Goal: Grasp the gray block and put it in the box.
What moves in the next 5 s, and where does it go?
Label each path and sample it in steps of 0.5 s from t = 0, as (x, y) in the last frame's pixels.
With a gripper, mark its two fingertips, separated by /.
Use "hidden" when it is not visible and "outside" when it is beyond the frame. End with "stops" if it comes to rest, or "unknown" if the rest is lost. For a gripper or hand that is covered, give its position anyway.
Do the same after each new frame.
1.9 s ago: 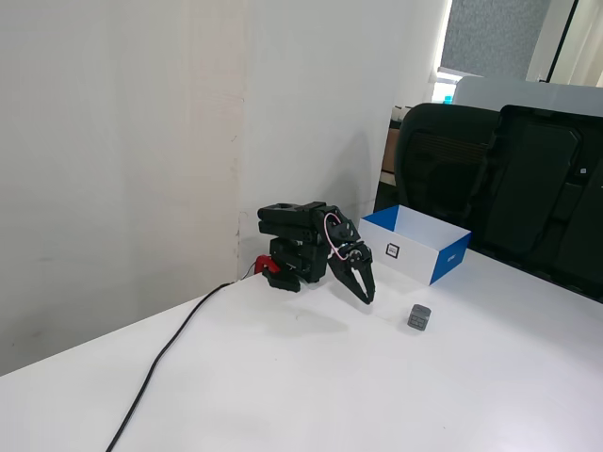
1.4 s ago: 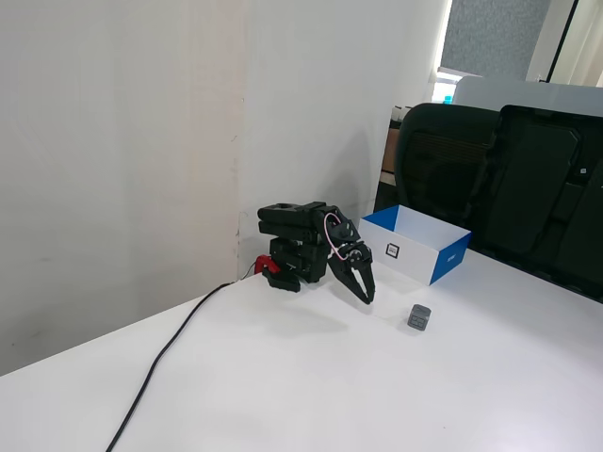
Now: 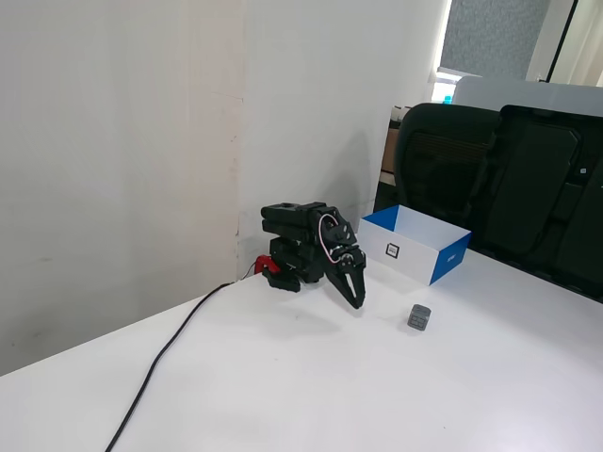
black gripper: (357, 309)/(362, 306) (368, 285)/(376, 282) (376, 280)/(398, 278) (382, 286)/(412, 286) (388, 292)/(420, 296) (391, 299)/(424, 304) (393, 306)/(427, 313) (396, 314)/(430, 321) (396, 314)/(425, 321) stops

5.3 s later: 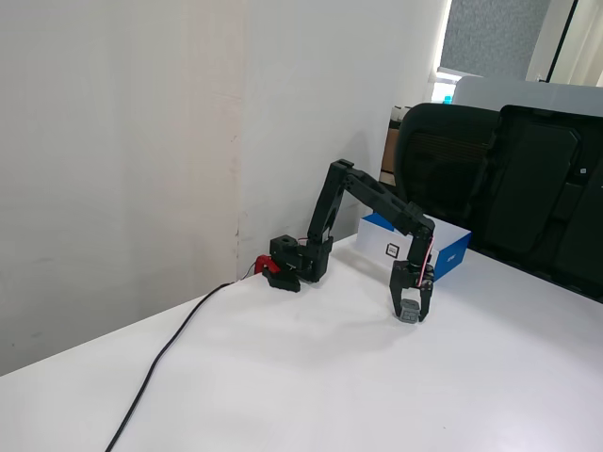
gray block: (409, 311) (408, 311) (408, 294) (409, 266) (411, 238) (407, 226) (401, 218) hidden hidden hidden hidden
black gripper: (398, 316)/(420, 321) (396, 316)/(419, 321) (398, 300)/(420, 303) (402, 273)/(422, 273) (405, 247)/(424, 242) (402, 236)/(419, 228) (398, 228)/(413, 218) (399, 231)/(418, 218) (399, 233)/(407, 229) (409, 241)/(413, 239) (394, 257)/(399, 255)

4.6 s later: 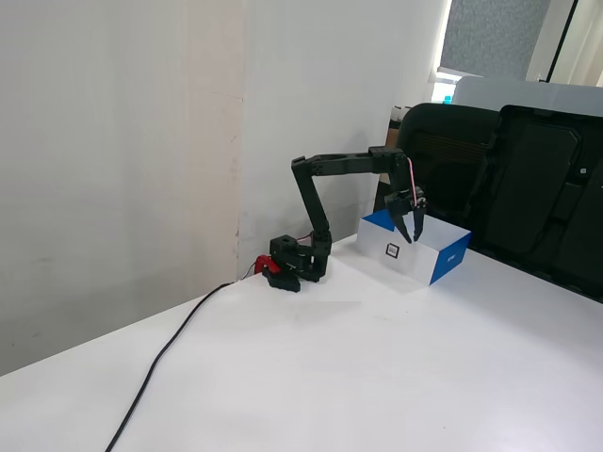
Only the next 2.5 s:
black gripper: (411, 243)/(416, 241) (390, 260)/(395, 258) (371, 279)/(376, 277) (365, 297)/(370, 295) (369, 306)/(374, 302) (370, 304)/(375, 301)

